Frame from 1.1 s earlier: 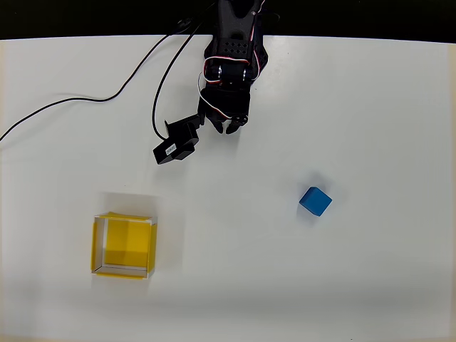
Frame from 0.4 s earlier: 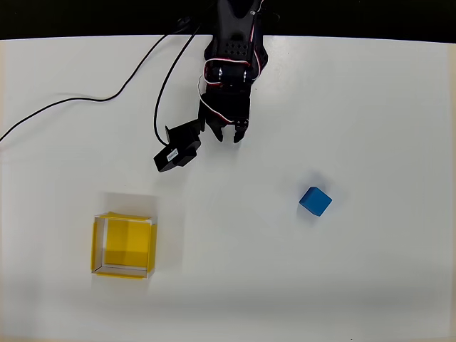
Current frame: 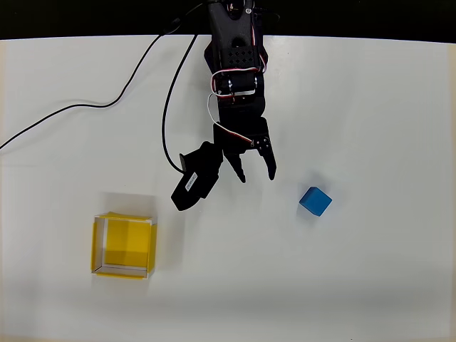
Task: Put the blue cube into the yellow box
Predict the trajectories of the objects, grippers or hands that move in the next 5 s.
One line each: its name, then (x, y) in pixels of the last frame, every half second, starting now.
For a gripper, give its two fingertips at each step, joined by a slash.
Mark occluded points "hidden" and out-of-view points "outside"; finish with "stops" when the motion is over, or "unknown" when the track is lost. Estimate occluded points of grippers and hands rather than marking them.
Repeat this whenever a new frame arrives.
blue cube: (316, 202) (316, 202) (316, 202) (316, 202) (316, 202) (315, 203) (313, 207) (301, 222) (244, 244) (153, 255) (110, 231)
gripper: (244, 182)/(265, 180) (281, 196)/(320, 187) (284, 206)/(320, 189) (297, 215)/(332, 195) (302, 214)/(335, 195) (305, 214)/(328, 201) (308, 216)/(323, 206) (304, 230)/(319, 220) (236, 269)/(255, 263) (136, 260)/(157, 264) (96, 233)/(115, 242)

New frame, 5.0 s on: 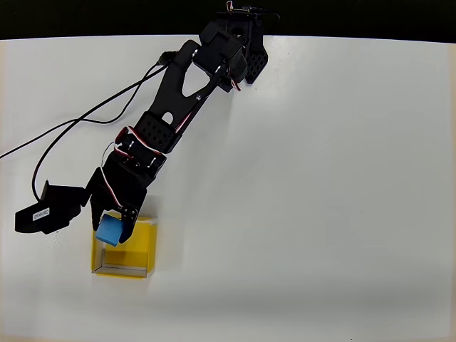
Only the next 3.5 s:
blue cube: (110, 230) (110, 237) (115, 235) (118, 239) stops
gripper: (97, 233)/(116, 242) (98, 240)/(116, 249) (102, 241)/(123, 252) (110, 256)/(132, 267) (214, 222)/(215, 222) (223, 178)/(223, 178) (224, 133)/(224, 133) (223, 132)/(223, 132)

